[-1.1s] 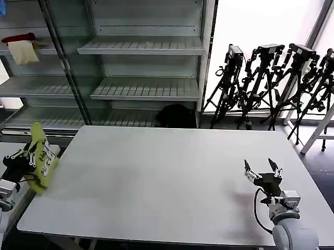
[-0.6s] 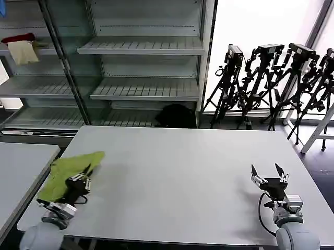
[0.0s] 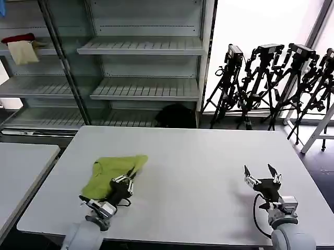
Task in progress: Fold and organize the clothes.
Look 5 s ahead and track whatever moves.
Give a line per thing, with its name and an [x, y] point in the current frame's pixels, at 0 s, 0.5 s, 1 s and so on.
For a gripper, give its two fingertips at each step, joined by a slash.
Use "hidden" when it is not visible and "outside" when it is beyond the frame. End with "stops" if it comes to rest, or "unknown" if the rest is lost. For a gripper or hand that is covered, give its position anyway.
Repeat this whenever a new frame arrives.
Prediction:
lime green folded shirt: [112, 177] [123, 180] [123, 180] [123, 180] [126, 179] [141, 177] [163, 176] [171, 176] stops
robot's left gripper: [124, 161]/[139, 172] [145, 166]/[161, 178] [128, 153]/[147, 163] [111, 158]/[131, 164] [104, 162]/[125, 167] [103, 166]/[124, 170] [107, 166]/[127, 170] [108, 168]/[128, 172] [107, 169]/[127, 173] [103, 170]/[123, 173] [92, 169]/[111, 170]
robot's right gripper: [248, 164]/[267, 163] [225, 165]/[244, 162] [180, 170]/[197, 168] [155, 177]/[158, 177] [149, 179]/[149, 179] [161, 172]/[161, 172] [186, 167]/[201, 169] [189, 171]/[206, 168] [191, 186]/[208, 179] [201, 191]/[219, 183] [255, 170]/[276, 166]

